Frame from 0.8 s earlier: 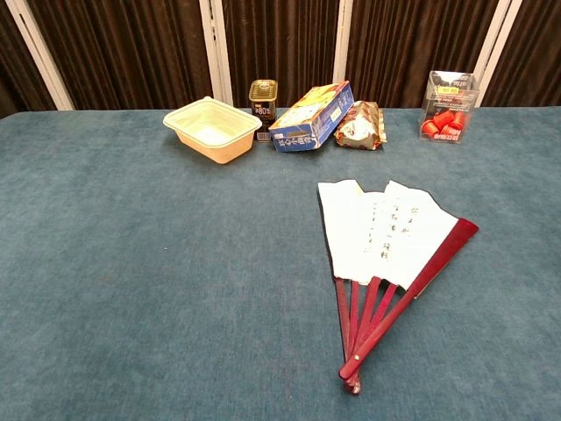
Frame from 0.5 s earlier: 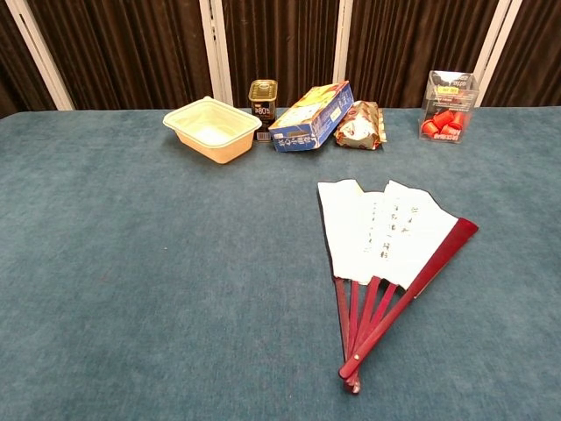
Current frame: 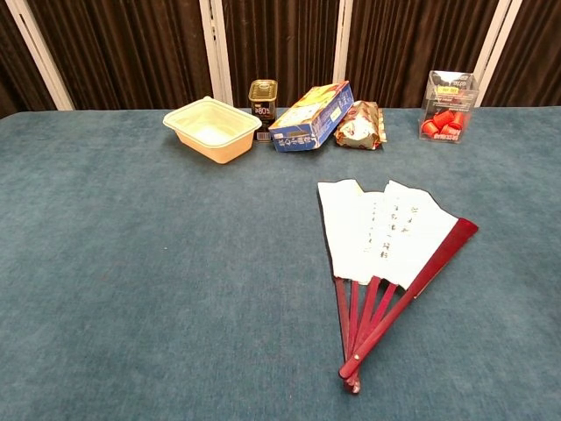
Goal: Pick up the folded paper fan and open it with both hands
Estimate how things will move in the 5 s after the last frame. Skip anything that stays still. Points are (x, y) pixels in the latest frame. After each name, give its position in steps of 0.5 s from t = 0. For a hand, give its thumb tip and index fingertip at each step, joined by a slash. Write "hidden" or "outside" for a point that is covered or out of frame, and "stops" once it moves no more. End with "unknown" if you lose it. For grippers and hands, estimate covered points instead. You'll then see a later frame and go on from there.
paper folding fan with red ribs: (387, 259) (387, 259) (387, 259) (387, 259) (387, 259) (391, 268) (385, 239) (376, 183) (357, 126) (343, 99) (339, 89)
right robot hand: outside (513, 304)/(471, 241) (470, 320)/(443, 270) (438, 329)/(417, 284) (418, 331)/(402, 290) (406, 325)/(407, 309) (390, 275)/(393, 260) (369, 178)/(377, 164) (334, 73)/(348, 55) (309, 35)/(323, 15) (300, 16)/(313, 3)

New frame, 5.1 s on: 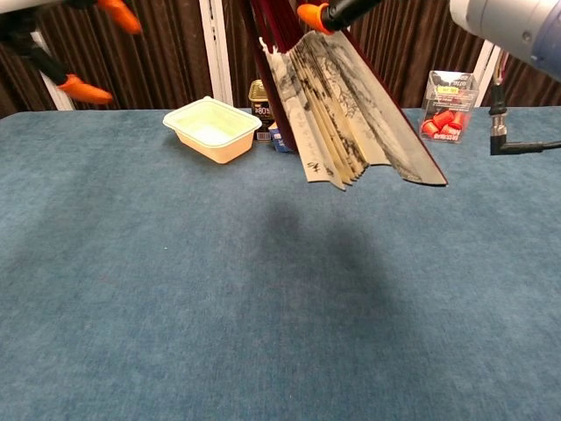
paper folding fan with red ribs: (338, 87) (331, 89) (314, 94) (319, 96) (306, 69) (310, 59) (333, 49) (340, 76) (352, 113) (362, 156) (383, 205)
left robot hand: (110, 98)/(138, 31) (175, 108)/(204, 53) (226, 128)/(245, 69) (255, 147)/(261, 100) (237, 133)/(227, 101) (188, 104)/(173, 73) (151, 78)/(127, 58) (148, 90)/(123, 71) (152, 116)/(127, 99) (154, 155)/(132, 141) (152, 189)/(142, 169)
right robot hand: (298, 11)/(311, 0) (285, 5)/(300, 0) (269, 1)/(285, 0) (269, 0)/(286, 0) (304, 1)/(321, 0) (366, 7)/(386, 0) (435, 30)/(454, 12) (463, 76)/(479, 62) (477, 119)/(493, 106) (481, 161)/(495, 151) (489, 206)/(499, 194)

